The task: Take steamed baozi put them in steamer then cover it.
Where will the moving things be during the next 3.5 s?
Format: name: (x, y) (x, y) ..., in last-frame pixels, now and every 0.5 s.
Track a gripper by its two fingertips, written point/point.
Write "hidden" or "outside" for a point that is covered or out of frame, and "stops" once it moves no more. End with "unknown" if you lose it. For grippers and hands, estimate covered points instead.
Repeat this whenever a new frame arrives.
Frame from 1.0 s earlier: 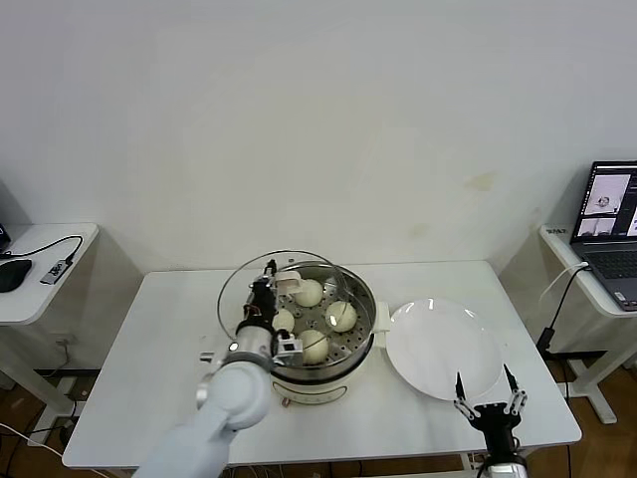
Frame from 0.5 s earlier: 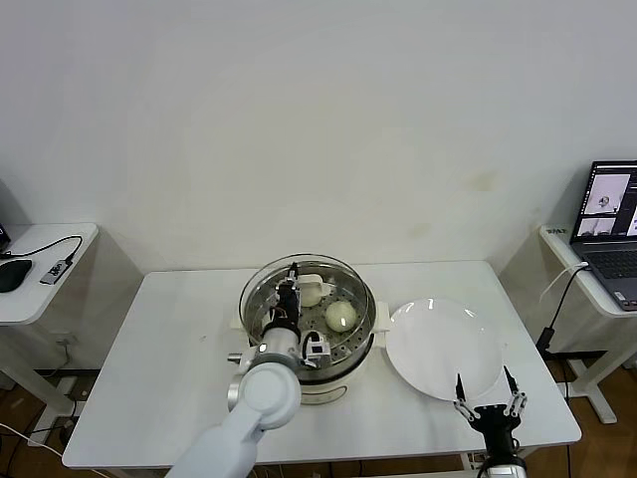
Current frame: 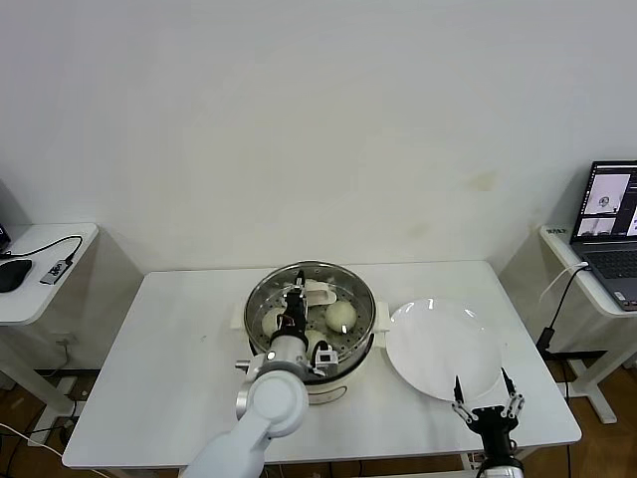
robot's left gripper: (306, 270)/(306, 273) (308, 273)/(308, 277) (310, 273)/(311, 276) (308, 266)/(311, 284) (289, 269)/(301, 300) (226, 311)/(263, 336) (179, 387)/(223, 390) (171, 416)/(215, 415)
robot's right gripper: (502, 372)/(458, 378) (496, 372)/(454, 380) (494, 374)/(452, 382) (492, 375)/(450, 383) (495, 375)/(453, 383) (491, 373)/(448, 382) (481, 388)/(440, 398) (466, 397)/(426, 408)

